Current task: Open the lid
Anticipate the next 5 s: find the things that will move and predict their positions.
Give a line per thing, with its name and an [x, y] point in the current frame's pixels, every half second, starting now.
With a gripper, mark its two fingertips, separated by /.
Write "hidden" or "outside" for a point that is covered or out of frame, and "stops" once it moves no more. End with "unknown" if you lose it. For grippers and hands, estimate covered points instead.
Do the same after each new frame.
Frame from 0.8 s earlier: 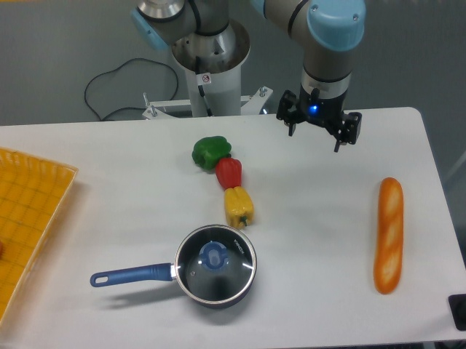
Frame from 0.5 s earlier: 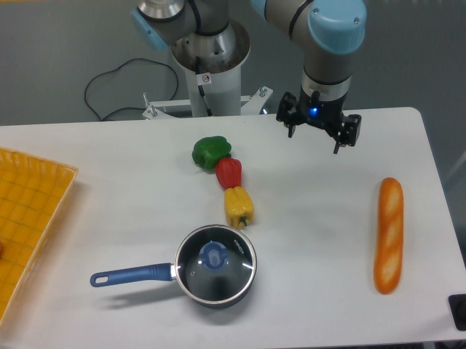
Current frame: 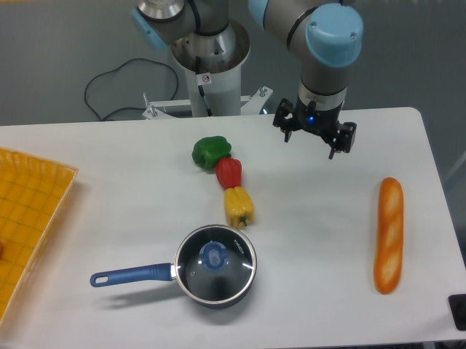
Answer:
gripper: [331, 156]/[291, 141] [317, 158]/[277, 145] [290, 171]/[250, 157] [268, 200]/[228, 187] [257, 214]/[217, 201] [246, 229]/[206, 217] [242, 250]/[201, 237] [241, 257]/[200, 244] [242, 261]/[201, 248] stops

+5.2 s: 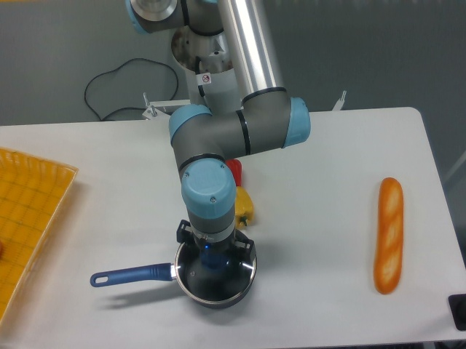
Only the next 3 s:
glass lid with blue knob: [216, 264] [216, 264] [216, 264] [216, 263] [219, 259] [231, 246] [253, 222]
gripper: [238, 262]/[198, 250] [235, 264]/[195, 251] [232, 264]/[198, 253] [228, 263]/[203, 255] [227, 260]/[207, 254] [239, 246]/[218, 240] [264, 220]/[243, 213]

